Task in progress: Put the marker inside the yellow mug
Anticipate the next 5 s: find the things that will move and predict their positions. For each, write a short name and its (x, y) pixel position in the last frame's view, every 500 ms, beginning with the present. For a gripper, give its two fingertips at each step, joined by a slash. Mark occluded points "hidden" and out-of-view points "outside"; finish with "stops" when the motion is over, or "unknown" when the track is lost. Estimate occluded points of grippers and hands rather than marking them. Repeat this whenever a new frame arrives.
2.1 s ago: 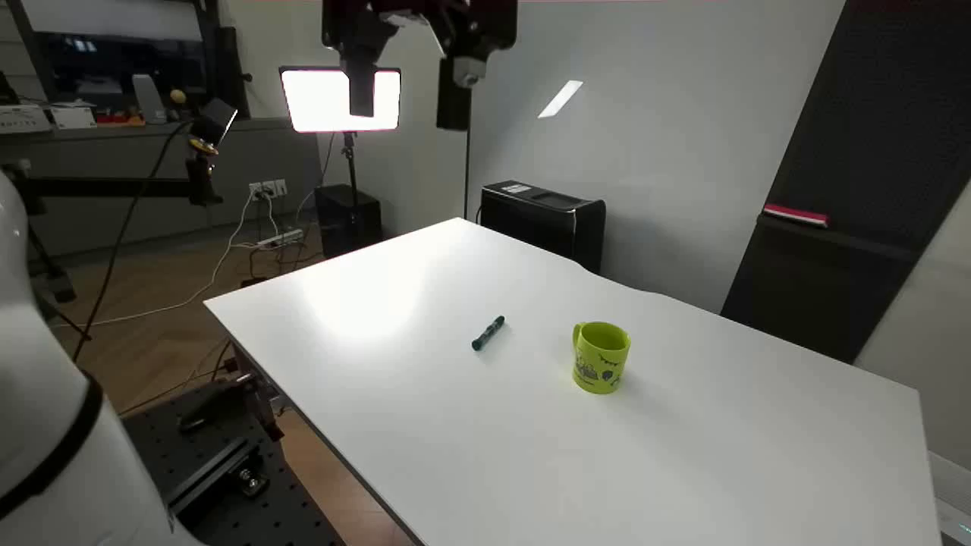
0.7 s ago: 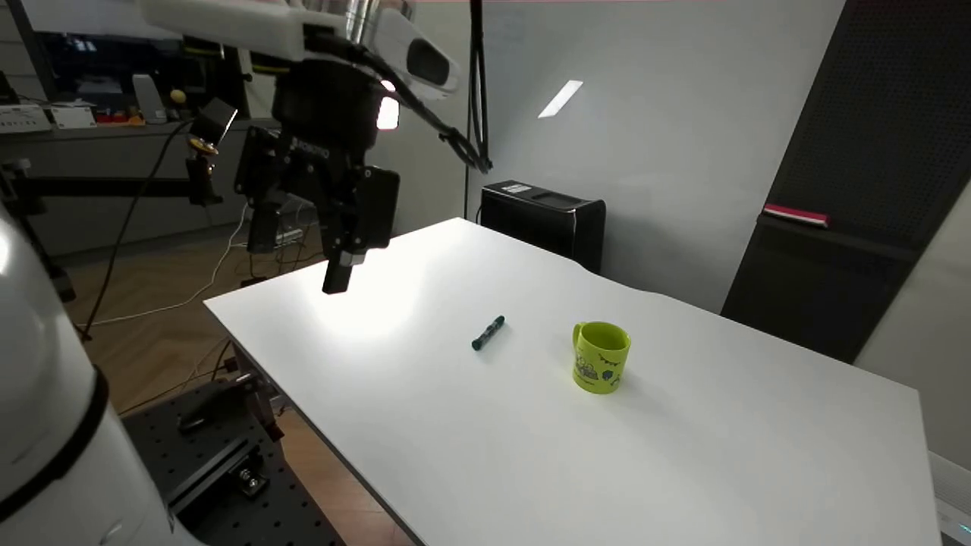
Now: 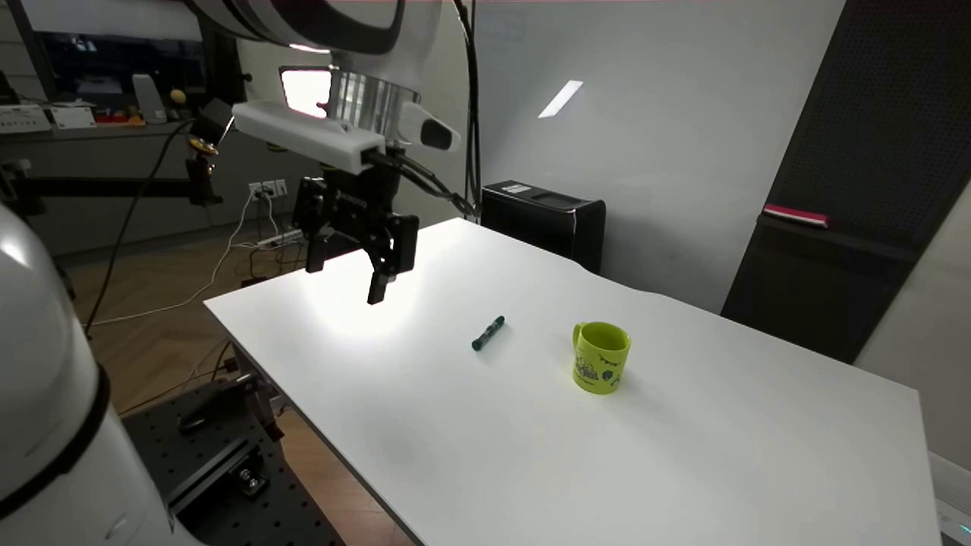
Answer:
gripper: (375, 298)/(319, 270) (382, 345)/(334, 321) (395, 384)/(353, 361) (421, 382)/(380, 361) (435, 377)/(395, 357) (435, 377)/(395, 357) (453, 379)/(411, 362) (494, 364)/(454, 348) (509, 357)/(471, 341) (522, 346)/(488, 330) (520, 335)/(488, 320)

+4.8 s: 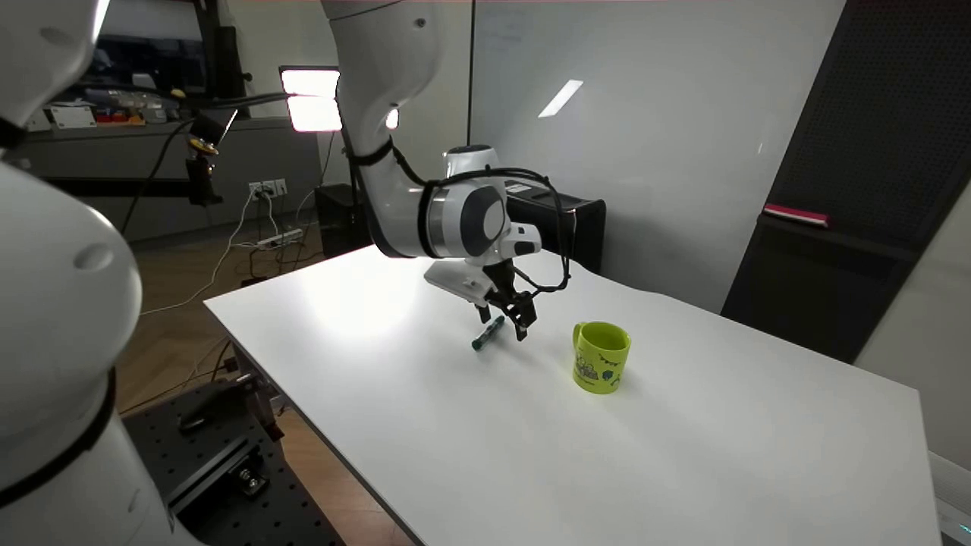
green marker: (489, 332) (491, 331) (493, 330) (497, 330) (504, 334) (511, 337) (516, 338) (533, 338) (554, 328) (582, 325) (588, 317)
gripper: (521, 336)/(488, 320) (523, 341)/(490, 325) (525, 340)/(493, 326) (522, 333)/(490, 320) (515, 337)/(483, 323) (514, 345)/(494, 335) (511, 346)/(504, 342) (526, 347)/(519, 343) (546, 334)/(538, 329) (575, 330)/(568, 324) (578, 329)/(573, 321)

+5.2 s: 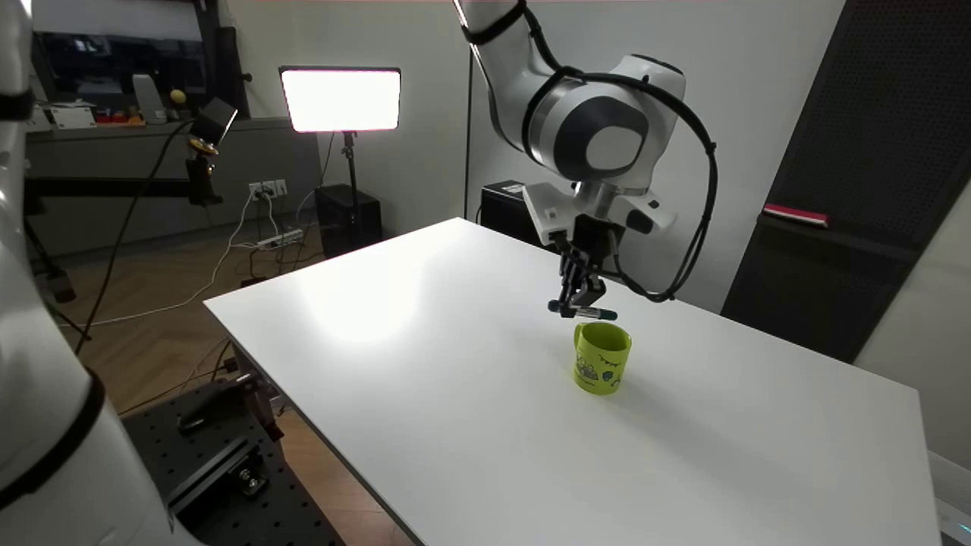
green marker: (583, 311) (573, 300) (577, 300) (581, 301) (586, 303) (588, 313) (592, 322) (596, 343) stops
gripper: (569, 316)/(565, 308) (557, 303)/(555, 294) (568, 308)/(568, 298) (571, 309)/(573, 299) (569, 301)/(572, 291) (569, 310)/(573, 301) (574, 318)/(578, 309) (572, 327)/(582, 305) (570, 336)/(586, 295) (552, 327)/(547, 289) (533, 315)/(508, 287)

